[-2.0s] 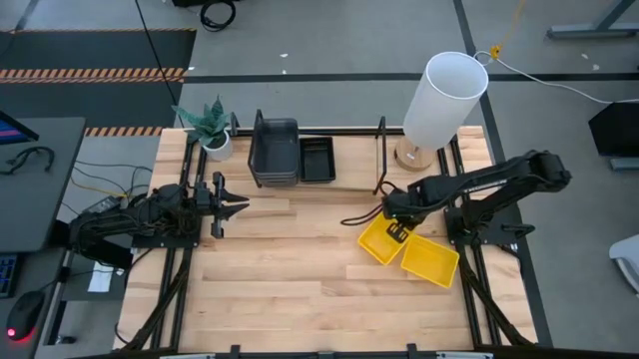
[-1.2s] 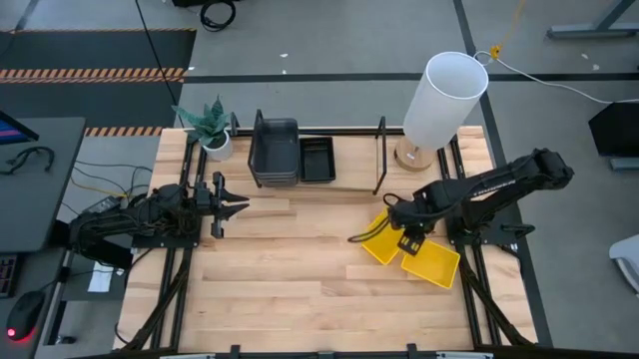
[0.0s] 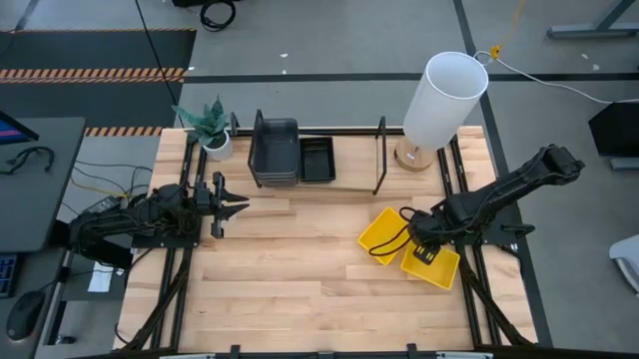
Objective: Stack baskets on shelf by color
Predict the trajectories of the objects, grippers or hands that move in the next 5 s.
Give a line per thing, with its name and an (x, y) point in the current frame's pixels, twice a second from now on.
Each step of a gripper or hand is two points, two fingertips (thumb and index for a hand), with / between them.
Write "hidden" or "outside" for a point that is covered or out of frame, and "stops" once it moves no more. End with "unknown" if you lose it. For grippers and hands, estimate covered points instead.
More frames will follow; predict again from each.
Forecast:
yellow basket: (430, 263) (420, 271) (404, 265) (396, 241) (394, 229) (394, 231) (394, 238) (394, 241) (394, 241) (394, 242) (392, 246)
robot's right gripper: (428, 251)/(431, 246) (424, 258)/(425, 257) (411, 250)/(411, 250) (404, 226)/(405, 225) (394, 208)/(394, 207) (390, 219)/(390, 218) (389, 229)/(389, 227) (389, 231)/(389, 225) (385, 228)/(384, 223) (386, 229)/(386, 227) (383, 233)/(383, 233)

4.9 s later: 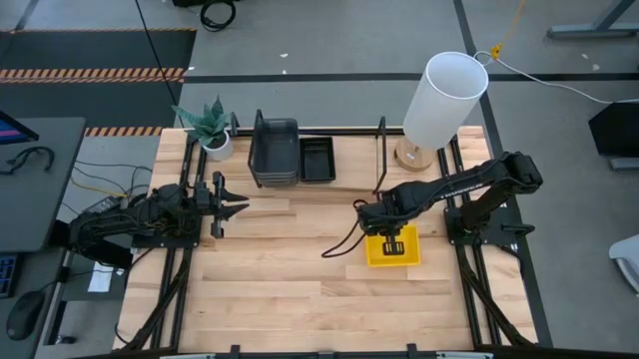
yellow basket: (392, 245) (391, 247) (391, 247) (391, 247) (391, 247) (391, 247) (392, 247) (396, 241) (389, 235) (376, 224) (366, 215)
yellow basket: (392, 246) (391, 248) (391, 248) (391, 248) (391, 248) (391, 248) (392, 248) (396, 242) (389, 236) (376, 225) (366, 216)
robot's right gripper: (384, 232)/(384, 232) (381, 235)/(381, 231) (389, 237)/(390, 231) (414, 242)/(413, 236) (416, 252)/(415, 246) (369, 253)/(373, 248) (362, 254)/(371, 246) (371, 260)/(376, 253) (382, 263)/(382, 261) (373, 250)/(373, 249) (369, 247)/(369, 246)

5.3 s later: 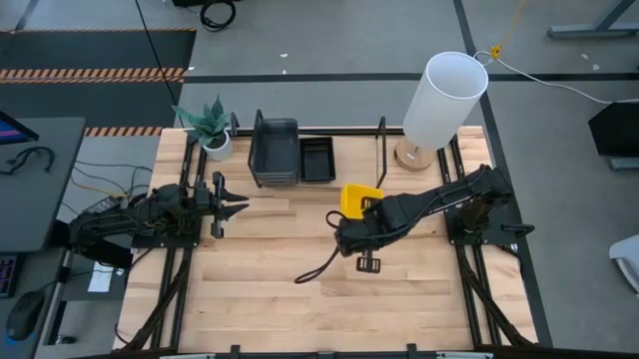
yellow basket: (360, 210) (356, 177) (356, 172) (356, 167) stops
yellow basket: (360, 211) (356, 177) (356, 173) (356, 168) stops
robot's right gripper: (363, 240)/(363, 239) (358, 208)/(358, 206) (356, 188)/(356, 187) (354, 183)/(355, 181) (354, 188)/(355, 184) (353, 188)/(355, 180) (356, 183)/(358, 174) (365, 196)/(367, 187) (375, 207)/(377, 198) (384, 211)/(384, 202) (385, 214)/(385, 205)

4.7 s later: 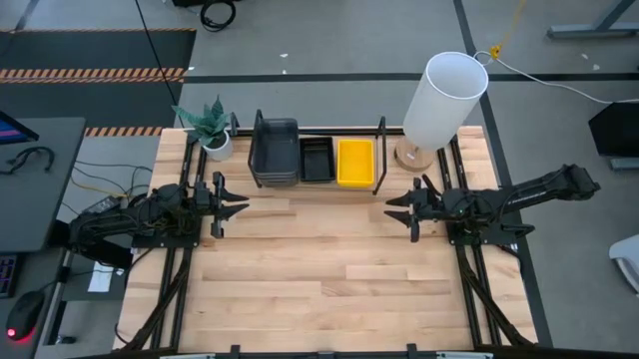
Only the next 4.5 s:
human hand: outside outside outside outside outside outside outside outside (2, 311)/(24, 293) (1, 322)/(16, 304)

